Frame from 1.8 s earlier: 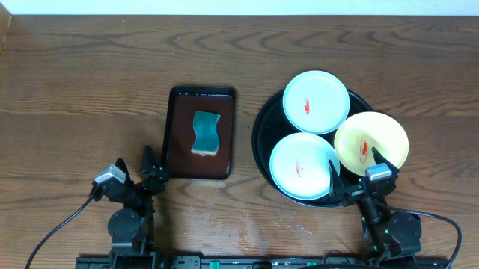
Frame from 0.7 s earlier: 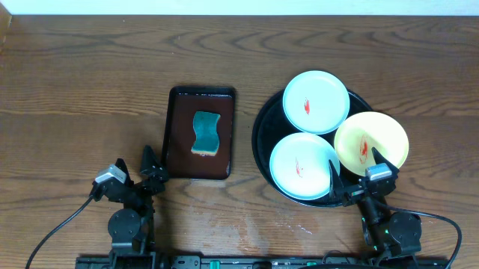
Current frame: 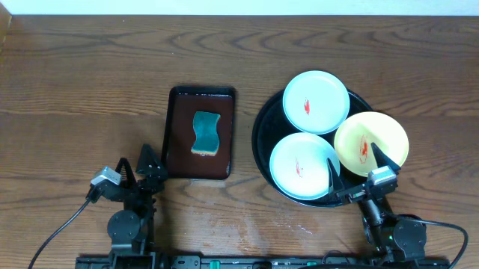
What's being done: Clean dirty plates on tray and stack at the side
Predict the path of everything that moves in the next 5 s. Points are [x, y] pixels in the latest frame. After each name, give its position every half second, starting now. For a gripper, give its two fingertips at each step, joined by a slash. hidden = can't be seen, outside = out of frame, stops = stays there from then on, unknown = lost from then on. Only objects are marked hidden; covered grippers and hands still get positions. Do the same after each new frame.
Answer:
green and yellow sponge: [206, 134] [206, 134] [206, 134] [206, 134] [206, 134] [204, 137] [204, 139] [202, 138] [203, 135] [210, 132] [218, 127]
robot's left gripper: [123, 159]/[145, 146] [116, 140]/[144, 125] [142, 128]/[171, 114] [181, 132]/[209, 128] [197, 141]/[214, 138] [202, 145]/[208, 144] [194, 131]/[210, 129] [200, 138]/[202, 138] [193, 124]/[195, 124] [194, 122]/[196, 122] [215, 122]/[217, 122]
robot's right gripper: [329, 159]/[369, 145] [330, 137]/[372, 120] [303, 123]/[335, 108] [311, 120]/[345, 113] [312, 124]/[345, 118] [311, 124]/[346, 118] [321, 139]/[352, 140] [323, 165]/[346, 168] [322, 174]/[333, 176] [320, 174]/[332, 175] [331, 171]/[343, 173]

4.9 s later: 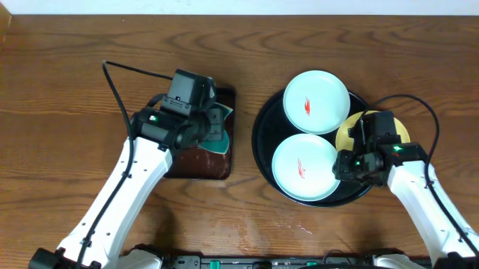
green and yellow sponge: [216, 129] [229, 123] [243, 123] [257, 128] [272, 133] [282, 142] [290, 152] [299, 162] [303, 162] [305, 158] [305, 168]
robot's left gripper: [214, 123]/[215, 123] [220, 109]/[222, 109] [236, 115]/[237, 115] [259, 124]/[260, 124] [269, 127]/[271, 127] [288, 141]/[289, 141] [293, 134]/[294, 134] [302, 160]/[304, 160] [277, 150]/[279, 150] [309, 155]/[310, 155] [303, 165]/[304, 165]
robot's right gripper: [334, 169]/[348, 171] [326, 167]/[329, 167] [336, 182]/[348, 184] [327, 171]/[331, 172] [336, 183]/[343, 186] [336, 181]/[344, 183] [334, 171]/[334, 171] [335, 171]/[335, 171] [332, 169]/[332, 169] [338, 169]/[338, 169] [337, 169]/[337, 169]

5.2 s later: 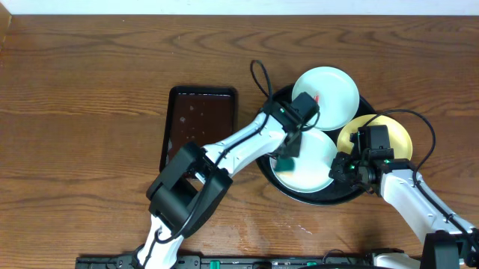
green and yellow sponge: [288, 152] [288, 146] [317, 167] [287, 152] [248, 146] [209, 140] [194, 137] stops
light blue plate: [304, 160] [300, 154] [302, 159] [302, 158] [298, 155] [294, 153] [292, 152] [293, 152] [309, 129] [306, 132] [301, 131]
light blue plate: [326, 99] [335, 99] stops
robot's left gripper: [279, 150]/[281, 150] [290, 140]/[291, 140] [320, 166]/[321, 166] [278, 145]/[280, 145] [262, 125]/[264, 126] [196, 115]/[198, 115] [184, 128]/[193, 126] [174, 121]/[198, 116] [170, 125]/[201, 119] stops
robot's right gripper: [336, 169]/[336, 169] [332, 167]/[332, 167] [335, 166]/[335, 166] [335, 166]/[335, 166] [333, 164]/[335, 165] [327, 160]/[328, 160] [320, 158]/[330, 159] [323, 152]/[323, 152] [345, 124]/[345, 124] [334, 123]/[334, 123] [325, 122]/[325, 122]

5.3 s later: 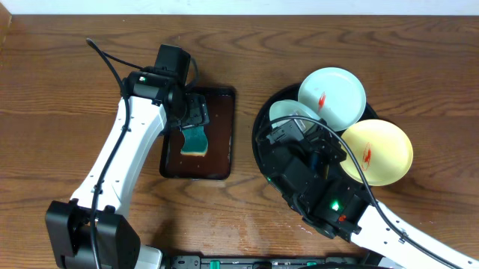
light blue plate: [297, 131] [297, 131] [297, 131] [304, 128] [357, 114] [447, 113] [441, 134] stops
yellow plate: [375, 152] [375, 152] [375, 152] [375, 152] [375, 152] [375, 152] [375, 152] [375, 152] [374, 152] [373, 145] [339, 138]
robot's right gripper: [322, 122]/[322, 122] [322, 121]/[322, 121] [322, 121]/[322, 121] [324, 120]/[324, 120] [404, 105]/[404, 105] outside [465, 140]/[473, 157] [404, 127]/[421, 137] [406, 149]/[419, 156] [404, 162]/[404, 162] [374, 140]/[374, 140]

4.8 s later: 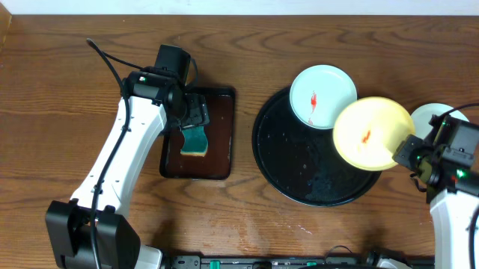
green and yellow sponge: [195, 135] [195, 135] [195, 135] [195, 135] [198, 138] [198, 136] [199, 137] [208, 121] [276, 135] [290, 151] [284, 148]
yellow plate: [373, 134] [316, 145] [303, 155] [300, 157] [300, 157] [300, 157] [300, 157] [300, 157] [300, 157] [300, 156] [297, 151]
robot's left gripper: [170, 125]/[201, 119] [170, 125]/[201, 119] [170, 122]/[201, 116] [177, 137]/[197, 132] [195, 144]/[197, 143] [185, 128]/[200, 126] [193, 134]/[195, 134] [207, 112]/[208, 112] [273, 128]/[275, 129] [296, 154]/[298, 154] [266, 140]/[268, 141]
robot's right gripper: [407, 146]/[407, 146] [335, 158]/[335, 158] [339, 142]/[351, 144] [344, 132]/[357, 132] [344, 133]/[356, 133] [344, 133]/[356, 133] [347, 139]/[361, 141] [336, 147]/[346, 148] [331, 151]/[331, 151] stops

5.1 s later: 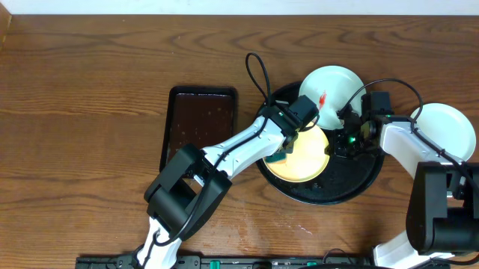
green and yellow sponge: [280, 145] [304, 146] [303, 165] [284, 145] [295, 147] [299, 153] [289, 153] [227, 122] [204, 136] [202, 143] [202, 143]
yellow plate: [296, 150] [301, 151] [302, 153] [300, 149] [301, 149] [303, 151] [304, 152] [304, 152] [308, 141] [313, 137] [309, 133]
robot's left gripper: [266, 139]/[268, 139] [308, 142]/[309, 142] [301, 161]/[302, 162] [267, 138]/[269, 138] [294, 138]/[295, 138] [314, 158]/[316, 159] [291, 155]/[293, 156] [214, 108]/[216, 108] [192, 130]/[207, 127] [185, 117]/[206, 114] [179, 114]/[210, 108]
robot's right gripper: [328, 151]/[328, 151] [332, 151]/[332, 151] [332, 151]/[332, 151] [330, 152]/[330, 152] [333, 151]/[333, 151] [334, 151]/[334, 151] [334, 151]/[334, 151] [334, 150]/[334, 150] [340, 140]/[340, 140] [345, 128]/[345, 128] [336, 127]/[336, 127]

